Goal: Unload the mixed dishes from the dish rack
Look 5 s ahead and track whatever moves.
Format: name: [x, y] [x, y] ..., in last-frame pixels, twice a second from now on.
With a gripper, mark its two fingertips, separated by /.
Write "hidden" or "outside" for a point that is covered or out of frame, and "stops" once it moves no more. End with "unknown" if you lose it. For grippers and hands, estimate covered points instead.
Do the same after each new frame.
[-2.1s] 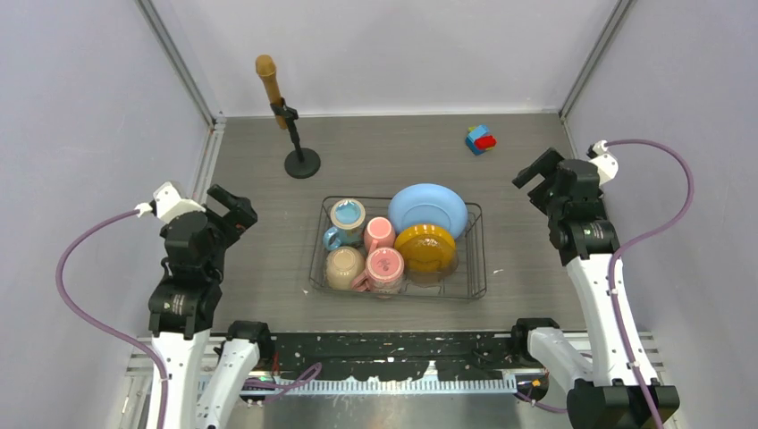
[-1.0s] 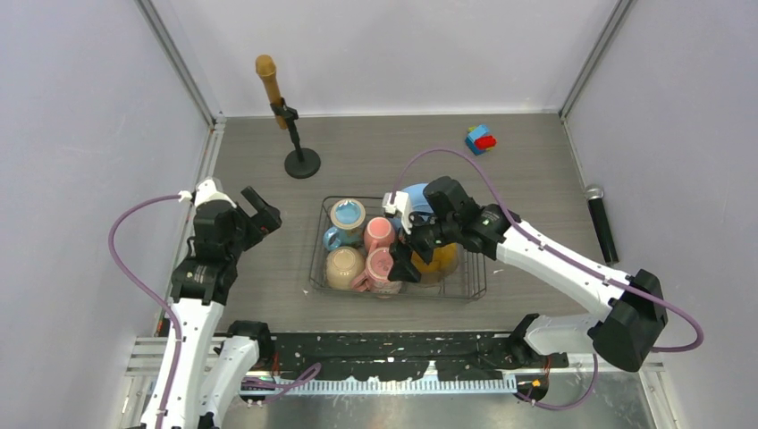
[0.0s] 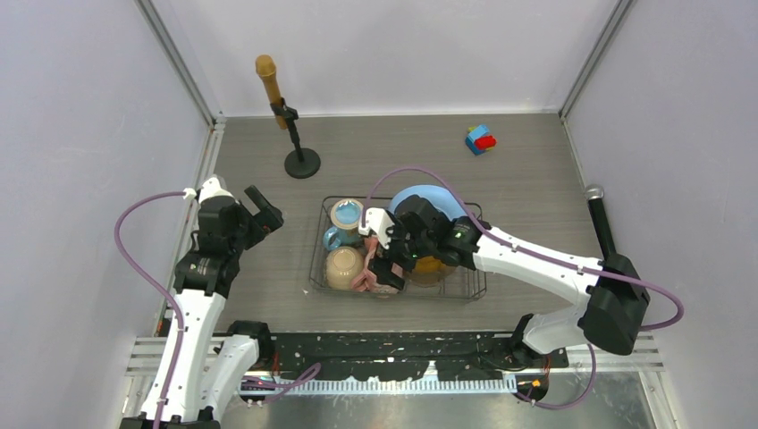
patterned pink mug: [383, 271] [381, 271] [380, 271] [380, 271] [380, 271] [381, 271] [377, 265] [373, 257] [379, 236] [360, 199] [348, 187]
robot's left gripper: [247, 231]/[278, 211] [247, 231]/[278, 211] [248, 231]/[279, 211] [249, 231]/[279, 211] [248, 231]/[279, 211] [252, 230]/[282, 211] [270, 220]/[297, 206] [301, 213]/[322, 209] [306, 213]/[325, 203] [297, 195]/[309, 175] [317, 197]/[327, 177]
robot's right gripper: [378, 281]/[388, 246] [375, 279]/[387, 245] [371, 278]/[388, 247] [370, 279]/[389, 249] [370, 279]/[389, 249] [373, 278]/[393, 248] [371, 269]/[392, 238] [369, 260]/[392, 230] [381, 244]/[406, 212] [359, 214]/[385, 178] [344, 203]/[369, 167]

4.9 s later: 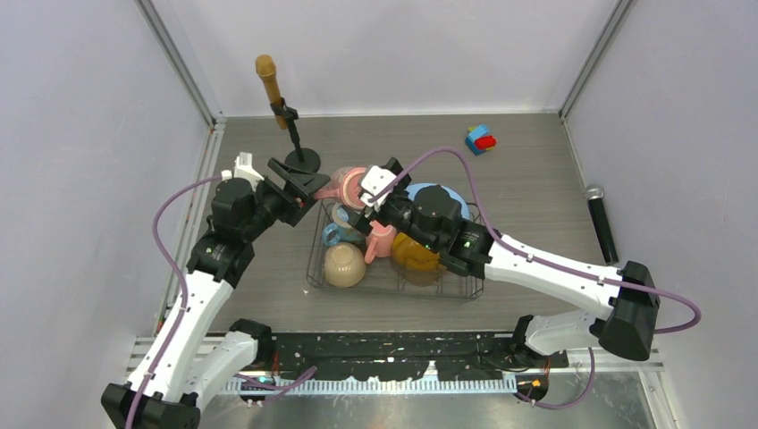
patterned pink mug: [348, 187] [346, 184] [347, 183] [345, 182] [344, 183] [344, 183] [340, 185] [328, 190] [336, 175] [347, 186] [353, 198]
robot's left gripper: [316, 198]/[327, 177] [322, 194]/[328, 176] [319, 191]/[322, 183] [320, 187]/[321, 179] [320, 181]/[320, 174] [318, 181]/[319, 175] [325, 166]/[326, 162] [333, 164]/[334, 162] [354, 166]/[356, 167] [353, 217]/[353, 223] [354, 238]/[354, 243]
robot's right gripper: [344, 204]/[369, 168] [337, 203]/[363, 168] [342, 210]/[366, 176] [337, 209]/[363, 179] [329, 206]/[358, 180] [329, 208]/[359, 183] [327, 233]/[358, 204] [323, 246]/[350, 213] [364, 211]/[396, 190] [389, 184]/[422, 181] [378, 186]/[403, 180]

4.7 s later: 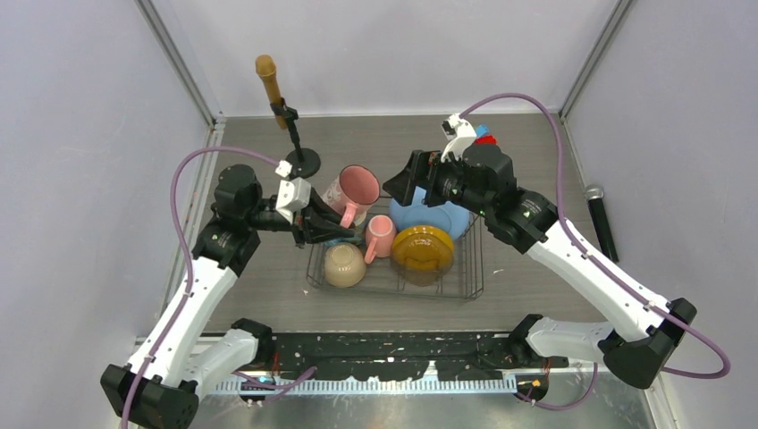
patterned pink mug: [352, 193] [353, 202] [355, 211] [390, 185] [476, 164] [538, 161] [535, 173] stops
robot's left gripper: [355, 227]/[354, 232] [354, 241]/[353, 246] [354, 244]/[353, 249] [342, 208]/[352, 250] [309, 185]/[337, 195] [284, 202]/[316, 197] [275, 208]/[309, 201] [278, 210]/[312, 203] [295, 211]/[327, 209] [308, 217]/[337, 217] [307, 219]/[337, 220]
robot's right gripper: [385, 185]/[416, 181] [366, 194]/[387, 188] [372, 199]/[374, 199] [401, 188]/[403, 188] [519, 126]/[521, 127] [569, 166]/[570, 167] [558, 176]/[559, 177] [546, 160]/[568, 179] [533, 130]/[565, 150] [413, 206]/[431, 178] [399, 242]/[396, 207]

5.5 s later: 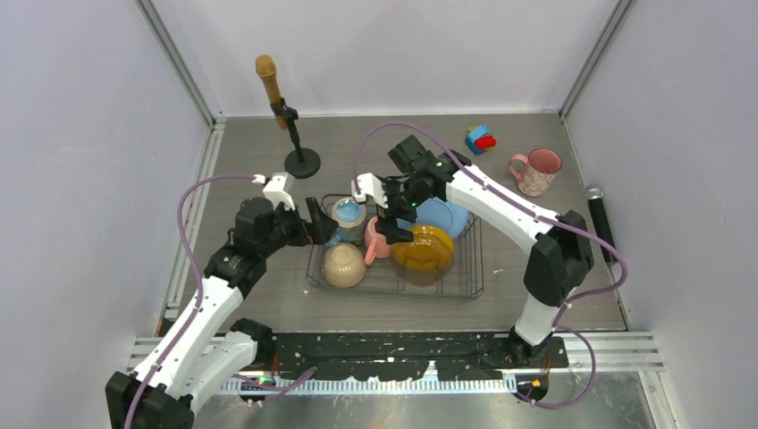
plain pink mug with cream interior: [379, 238] [379, 238] [379, 238] [379, 239] [380, 239] [377, 232] [376, 228] [371, 212] [364, 186] [361, 163] [360, 165]
robot's left gripper: [307, 222]/[337, 222] [306, 224]/[336, 224] [305, 224]/[335, 225] [305, 225]/[334, 225] [305, 225]/[334, 225] [305, 225]/[334, 225] [306, 226]/[335, 226] [307, 224]/[334, 223] [314, 210]/[335, 200] [337, 193]/[346, 177] [338, 188]/[340, 171]
robot's right gripper: [388, 243]/[384, 209] [383, 241]/[379, 209] [380, 249]/[376, 218] [381, 247]/[377, 220] [381, 247]/[376, 220] [379, 240]/[373, 211] [380, 235]/[372, 205] [381, 229]/[373, 196] [368, 204]/[377, 169] [359, 174]/[377, 141] [357, 187]/[375, 155]

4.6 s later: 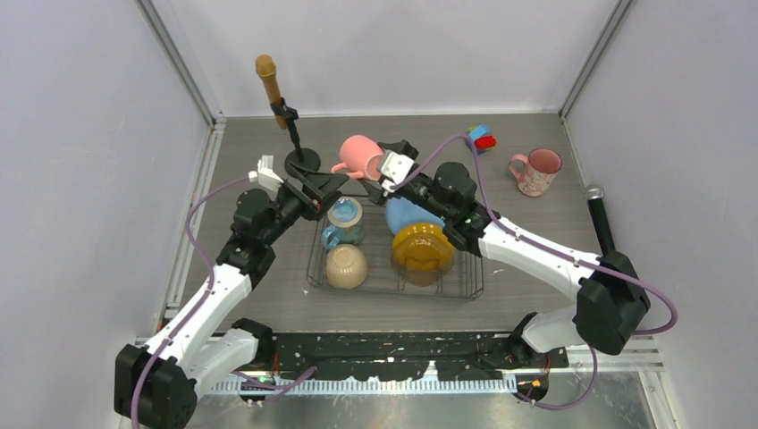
plain pink mug with cream interior: [360, 158] [360, 168] [359, 168] [363, 168] [369, 167] [374, 180] [374, 217] [374, 239] [396, 224] [488, 178] [537, 197]
robot's left gripper: [339, 191]/[345, 175] [340, 187]/[340, 171] [344, 179]/[344, 177] [349, 174]/[350, 172] [350, 171]/[351, 170] [362, 178]/[363, 181] [354, 226]/[355, 231] [352, 240]/[352, 245] [352, 223]/[353, 267] [327, 190]/[348, 218] [311, 194]/[337, 205]
robot's right gripper: [358, 176]/[377, 144] [356, 187]/[374, 155] [356, 189]/[375, 159] [360, 193]/[383, 164] [357, 218]/[377, 180] [373, 222]/[399, 194] [398, 208]/[425, 191] [388, 238]/[405, 227] [396, 230]/[397, 229] [512, 178]/[513, 179] [562, 201]/[564, 202]

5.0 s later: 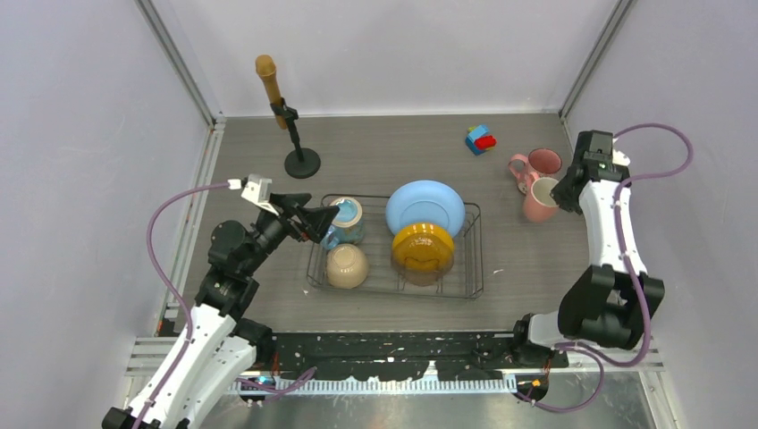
blue butterfly mug: [345, 223] [345, 223] [345, 223] [345, 223] [345, 223] [345, 223] [346, 223] [345, 221] [349, 206] [358, 186] [365, 167]
robot's left gripper: [310, 195]/[337, 205] [308, 198]/[336, 205] [307, 200]/[336, 205] [308, 205]/[338, 211] [324, 226]/[350, 232] [328, 229]/[347, 235] [333, 231]/[346, 235] [333, 236]/[340, 238] [337, 221]/[343, 224] [341, 209]/[347, 211] [356, 183]/[360, 184]
robot's right gripper: [560, 204]/[561, 205] [554, 213]/[555, 214] [547, 202]/[571, 221] [529, 165]/[563, 187] [515, 173]/[548, 193] [514, 173]/[547, 192] [515, 173]/[548, 192] [516, 173]/[549, 192] [512, 171]/[545, 189] [471, 163]/[491, 170] [400, 190]/[409, 187]

